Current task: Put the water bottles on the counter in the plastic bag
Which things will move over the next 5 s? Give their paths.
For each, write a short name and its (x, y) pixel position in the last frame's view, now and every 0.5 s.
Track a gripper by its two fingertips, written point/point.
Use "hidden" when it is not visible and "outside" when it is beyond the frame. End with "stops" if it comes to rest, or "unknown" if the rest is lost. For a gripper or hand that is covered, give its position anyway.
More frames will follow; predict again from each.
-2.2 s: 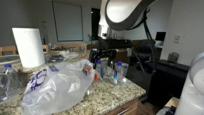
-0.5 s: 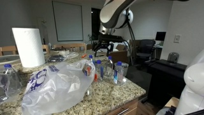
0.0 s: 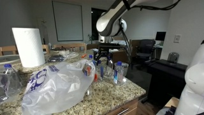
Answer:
clear water bottle with blue cap: (99, 71) (99, 71) (98, 63) (97, 54) (85, 54) (70, 57) (76, 66) (88, 75) stops
gripper: (107, 65)/(97, 65) (103, 63)/(98, 63) (102, 62)/(99, 62) (103, 48)/(99, 47) (90, 40)/(87, 39) (77, 52)/(73, 50) (71, 53)/(67, 51) (81, 52)/(75, 49) (93, 55)/(82, 51) (99, 60)/(88, 59) (99, 59)/(88, 58)

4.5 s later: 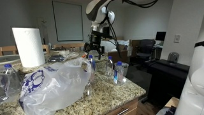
clear water bottle with blue cap: (88, 75) (88, 75) (88, 75) (88, 75) (88, 76) (88, 76) (87, 76) (86, 76) (85, 75) (85, 74) (82, 73)
gripper: (99, 60)/(88, 59) (99, 60)/(88, 58) (97, 59)/(86, 58) (92, 68)/(80, 68) (95, 64)/(86, 65) (92, 65)/(89, 66) (91, 67)/(89, 67) (92, 66)/(85, 67) (88, 66)/(80, 67) (86, 65)/(82, 66) (89, 59)/(85, 59)

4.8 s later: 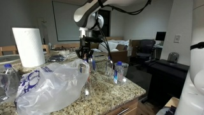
translucent plastic bag with purple logo: (52, 87) (50, 87) (48, 88) (46, 88) (44, 87) (46, 84) (51, 84) stops
clear water bottle with blue cap: (85, 72) (77, 75) (68, 79) (59, 82) (50, 87) (50, 89) (53, 91) (53, 91) (52, 92) stops
gripper: (87, 63)/(83, 64) (88, 52)/(84, 52) (77, 65)/(73, 63) (61, 81)/(58, 78) (57, 81)/(51, 77) (64, 70)/(55, 65) (74, 71)/(65, 67) (78, 66)/(68, 65) (88, 69)/(77, 68) (89, 75)/(79, 72) (91, 76)/(81, 74)

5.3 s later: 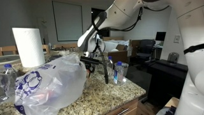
translucent plastic bag with purple logo: (51, 85) (47, 85) (42, 85) (43, 88) (54, 87) (74, 83) (77, 84) (79, 86) stops
clear water bottle with blue cap: (50, 93) (46, 94) (42, 95) (40, 97) (50, 97) (69, 95) (72, 95) (75, 96) stops
gripper: (89, 77)/(78, 75) (80, 79)/(69, 77) (70, 78)/(57, 77) (80, 84)/(65, 85) (91, 73)/(78, 74) (98, 62)/(87, 62) (98, 70)/(88, 71) (101, 71)/(91, 72) (102, 63)/(92, 63) (97, 55)/(88, 55) (95, 54)/(86, 54)

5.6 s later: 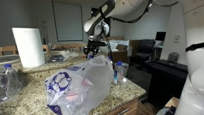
translucent plastic bag with purple logo: (79, 86) (79, 86) (78, 86) (78, 86) (78, 86) (78, 86) (78, 89) (82, 92) stops
clear water bottle with blue cap: (75, 96) (75, 96) (75, 96) (75, 96) (75, 96) (75, 96) (80, 103) (78, 107) stops
clear water bottle with blue cap: (91, 65) (91, 64) (89, 64) (93, 64) (97, 65) (90, 74) (92, 77) (106, 95) (108, 98) stops
clear water bottle with blue cap and teal label: (119, 73) (119, 73) (119, 73) (119, 73) (119, 73) (114, 75) (106, 81) hidden hidden hidden hidden
gripper: (93, 58)/(87, 58) (92, 58)/(89, 58) (92, 57)/(89, 56) (101, 50)/(98, 48) (101, 58)/(98, 56) (93, 69)/(89, 66) (92, 70)/(89, 66) (94, 69)/(88, 62) (94, 68)/(86, 58) (92, 66)/(84, 56) (89, 72)/(80, 64)

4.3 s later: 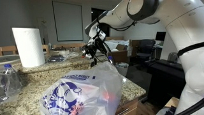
translucent plastic bag with purple logo: (82, 93) (82, 93) (81, 93) (81, 93) (79, 92) (69, 91) (55, 89) (50, 88) (48, 87) (48, 88) (50, 88)
clear water bottle with blue cap: (78, 108) (78, 108) (79, 107) (79, 107) (77, 107) (66, 103) (48, 99) (42, 95) (39, 94) stops
clear water bottle with blue cap: (108, 98) (108, 98) (108, 99) (108, 99) (108, 98) (96, 95) (78, 95) (68, 95) (63, 95) stops
gripper: (92, 66)/(85, 56) (91, 69)/(82, 61) (88, 76)/(80, 70) (83, 74)/(81, 72) (75, 73)/(75, 73) (62, 69)/(62, 69) (49, 66)/(48, 66) (52, 61)/(52, 61) (54, 63)/(54, 63) (66, 62)/(59, 58) (85, 57)/(75, 51)

